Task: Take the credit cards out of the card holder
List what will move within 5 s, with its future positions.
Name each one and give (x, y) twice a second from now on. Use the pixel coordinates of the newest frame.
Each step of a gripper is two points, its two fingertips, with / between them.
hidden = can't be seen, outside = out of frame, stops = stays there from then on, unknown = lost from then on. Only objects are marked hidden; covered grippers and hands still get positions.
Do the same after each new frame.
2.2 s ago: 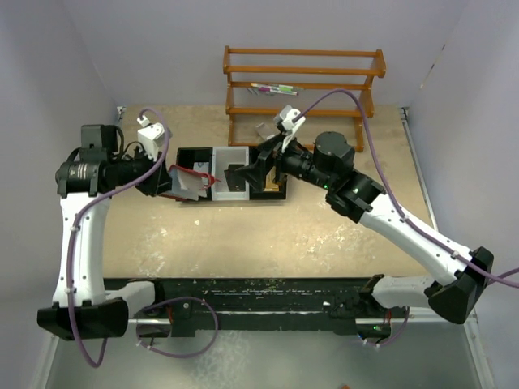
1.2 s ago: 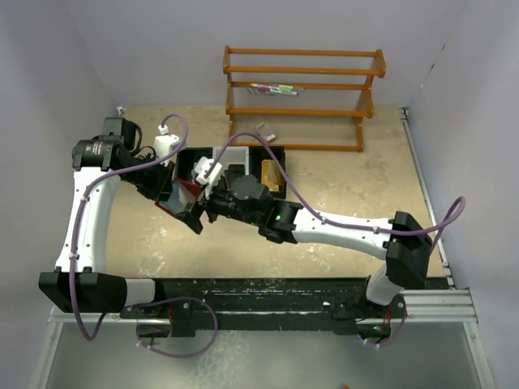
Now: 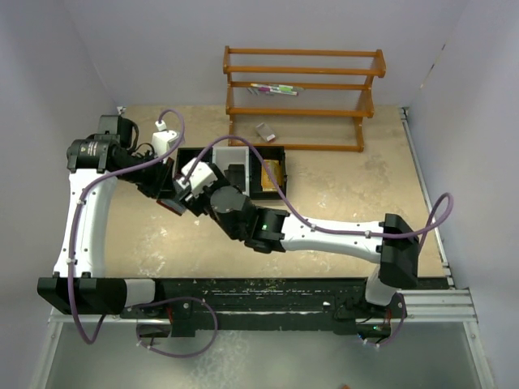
red card holder: (178, 196) (178, 195) (178, 195) (178, 195) (182, 194) (192, 188) (200, 183) (206, 181) (209, 193) (213, 196) (219, 194)
silver card with black stripe: hidden hidden hidden hidden hidden hidden hidden (193, 185) (196, 197) (200, 200) (204, 196)
robot's left gripper: (177, 195)/(178, 196) (178, 195)/(179, 196) (178, 196)/(180, 197) (179, 194)/(180, 196) (181, 196)/(182, 197) (182, 185)/(198, 202) (192, 178)/(203, 194) (200, 182)/(204, 194) (203, 191)/(203, 195) (206, 197)/(205, 201) (206, 192)/(204, 200)
robot's right gripper: (187, 188)/(204, 172) (189, 187)/(209, 167) (181, 194)/(203, 169) (193, 185)/(212, 168) (196, 179)/(196, 179) (200, 177)/(201, 177) (219, 155)/(219, 155) (218, 167)/(218, 167) (223, 177)/(223, 177) (228, 180)/(228, 180) (235, 180)/(235, 179)

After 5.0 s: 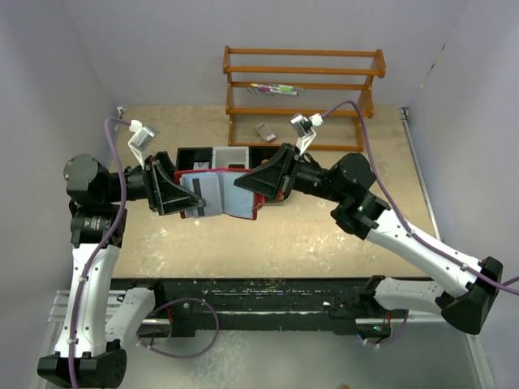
red card holder: (219, 194) (218, 189) (217, 181) (215, 183) (214, 185) (213, 187) (212, 188) (211, 191) (209, 194) stops
silver card with black stripe: (204, 196) (206, 192) (208, 184) (206, 186) (205, 189) (203, 190) (202, 190) (201, 193) (202, 197) (204, 199) (214, 196)
robot's left gripper: (206, 192)/(205, 200) (205, 196)/(204, 198) (205, 182)/(206, 184) (204, 184)/(204, 185) (204, 188)/(204, 189) (204, 188)/(203, 189) (204, 189)/(204, 191) (203, 192)/(203, 196) stops
robot's right gripper: (235, 179)/(235, 179) (235, 178)/(235, 177) (260, 145)/(269, 141) (229, 175)/(233, 168) (222, 195)/(222, 191) (217, 196)/(216, 194) (214, 195)/(214, 193) (208, 191)/(208, 191) (210, 194)/(210, 194) (214, 199)/(213, 199) (219, 195)/(219, 195)

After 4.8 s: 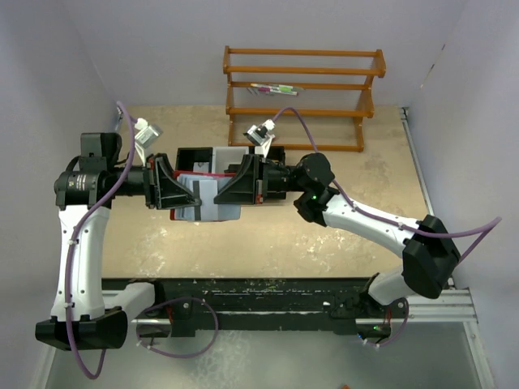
red card holder: (208, 196) (204, 190) (187, 180) (164, 187) (163, 195) (166, 184) (170, 173) (174, 167) (177, 174) (180, 180) (183, 183)
silver card with black stripe: (204, 200) (226, 188) (244, 160) (216, 159) (203, 174) (203, 174) (204, 173) (210, 175) (230, 183) (249, 191) (259, 194)
black and white three-compartment tray: (231, 173) (231, 173) (231, 173) (231, 173) (231, 173) (233, 173) (234, 173) (242, 175) (262, 180) (282, 185) (293, 187)
robot's left gripper: (202, 198)/(202, 200) (201, 196)/(200, 198) (179, 179)/(181, 180) (153, 189)/(157, 191) (145, 197)/(148, 199) (136, 177)/(139, 179) (158, 165)/(161, 166) (187, 166)/(190, 167) (216, 190)/(218, 191) (182, 179)/(184, 180) (176, 186)/(179, 187)
robot's right gripper: (214, 198)/(214, 198) (236, 185)/(236, 185) (259, 156)/(259, 156) (215, 157)/(215, 157) (205, 170)/(205, 170) (208, 173)/(208, 173) (211, 171)/(212, 171) (223, 170)/(223, 170) (250, 176)/(250, 176) (269, 178)/(269, 178) (259, 188)/(259, 188)

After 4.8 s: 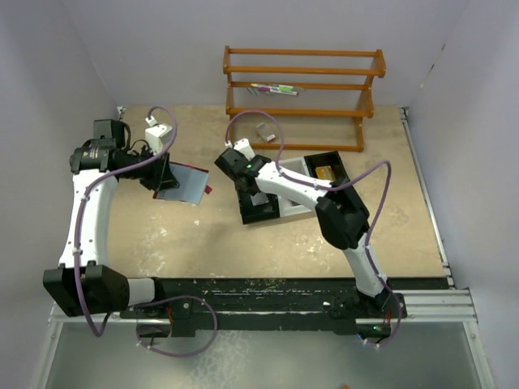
red card holder: (182, 183) (185, 183) (192, 183) (201, 184) (202, 186) (205, 188) (211, 192) (217, 195) stops
robot's left gripper: (178, 183)/(180, 184) (177, 187)/(179, 189) (186, 182)/(188, 184) (195, 183)/(195, 185) (195, 183)/(195, 185) (196, 185)/(195, 189) (197, 187)/(195, 197) (197, 193)/(196, 197) (198, 197)/(198, 200) (199, 196)/(198, 198) (199, 192)/(199, 193)
robot's right gripper: (262, 183)/(262, 183) (251, 191)/(258, 188) (232, 167)/(255, 161) (236, 169)/(250, 156) (222, 192)/(227, 175) (216, 182)/(217, 181) (226, 188)/(226, 187) (233, 190)/(233, 190) (233, 191)/(233, 191) (222, 196)/(228, 183) (207, 198)/(211, 187)

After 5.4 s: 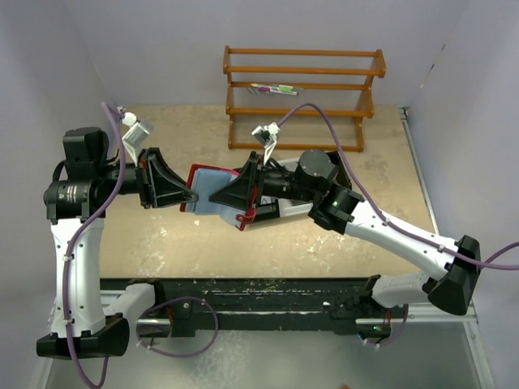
red card holder: (219, 196) (223, 201) (224, 201) (223, 201) (219, 199) (212, 194) (197, 179) (206, 183) (214, 194) (214, 200) (213, 199)
black credit card: hidden hidden hidden (209, 201) (205, 198) (199, 191) (187, 177) (194, 184) (203, 195) (203, 201) (202, 200)
robot's left gripper: (199, 192)/(198, 195) (198, 196)/(197, 199) (198, 198)/(198, 199) (199, 191)/(198, 202) (199, 189)/(199, 199) (196, 188)/(196, 188) (181, 176)/(181, 177) (191, 184)/(191, 184) (199, 190)/(199, 193) (199, 191)/(197, 198) (199, 196)/(199, 197)
robot's right gripper: (210, 196)/(213, 191) (214, 205)/(215, 199) (216, 211)/(215, 204) (216, 211)/(214, 203) (209, 209)/(208, 202) (208, 205)/(210, 190) (220, 193)/(229, 178) (222, 197)/(232, 182) (229, 204)/(228, 201) (228, 208)/(228, 207) (227, 206)/(227, 202)

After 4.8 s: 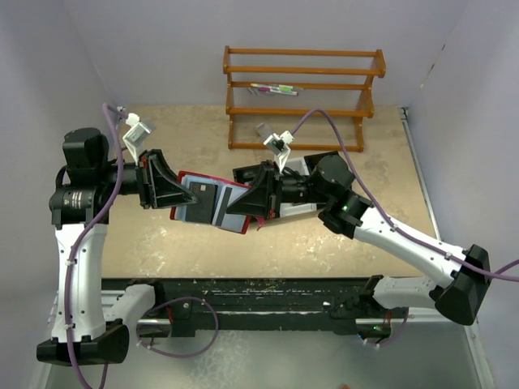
red card holder: (212, 202) (213, 194) (210, 187) (209, 186) (209, 187) (209, 187) (209, 187) (208, 188) stops
black credit card: (201, 203) (203, 195) (202, 189) (202, 190) (201, 190) (201, 190) (201, 190) (200, 192) (200, 194) (200, 194) (213, 192)
robot's left gripper: (199, 195)/(199, 197) (200, 189)/(201, 190) (200, 183)/(200, 184) (200, 184)/(200, 185) (199, 184)/(199, 185) (200, 183)/(200, 184) (199, 183)/(200, 184) (200, 186)/(199, 187) stops
robot's right gripper: (226, 208)/(226, 207) (251, 177)/(258, 170) (229, 188)/(232, 178) (217, 194)/(219, 189) (214, 193)/(214, 191) (212, 192)/(213, 191) (211, 192)/(211, 191) (209, 194)/(209, 193) (214, 196)/(213, 195) (211, 196)/(211, 195) (216, 197)/(216, 197)

